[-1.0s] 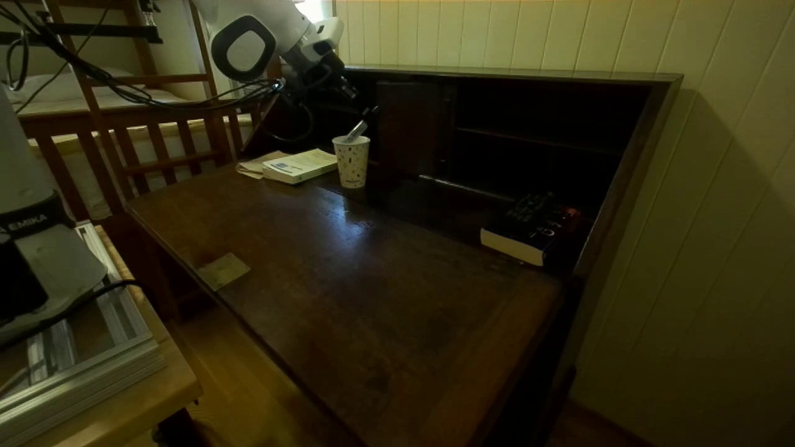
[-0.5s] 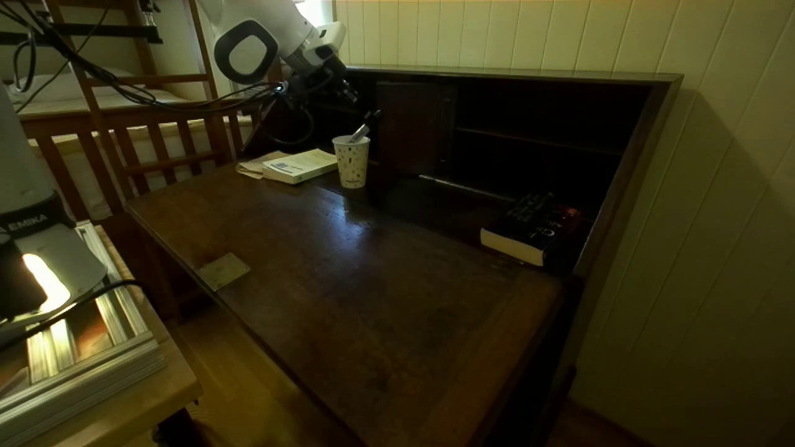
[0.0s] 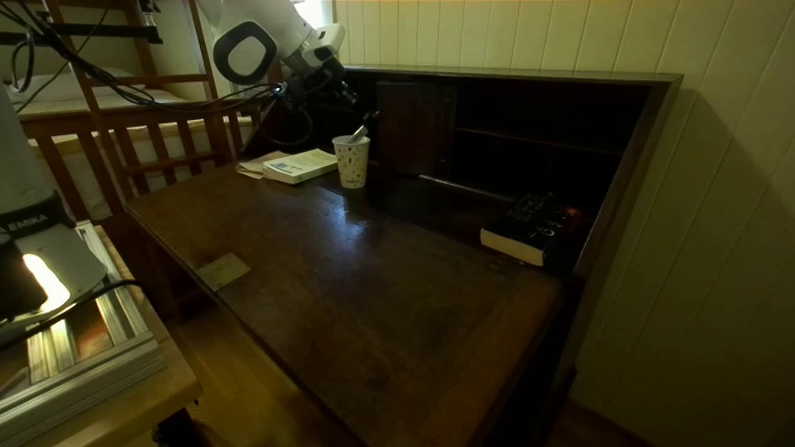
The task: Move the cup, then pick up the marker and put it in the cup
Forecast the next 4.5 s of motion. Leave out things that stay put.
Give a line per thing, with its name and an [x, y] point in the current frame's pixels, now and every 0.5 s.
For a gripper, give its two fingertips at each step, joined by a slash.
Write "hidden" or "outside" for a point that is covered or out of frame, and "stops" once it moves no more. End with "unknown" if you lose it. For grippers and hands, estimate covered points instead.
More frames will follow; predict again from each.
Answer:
marker with black cap: [361, 132] [359, 133] [354, 137] [352, 140] [351, 143] [351, 149] stops
gripper: [372, 123]/[369, 121] [370, 122]/[367, 120] [366, 127]/[363, 124] [366, 128]/[360, 124] [368, 126]/[355, 117] [368, 124]/[355, 114] [366, 117]/[353, 106] [359, 115]/[345, 103] [355, 119]/[341, 106] [352, 115]/[336, 104]

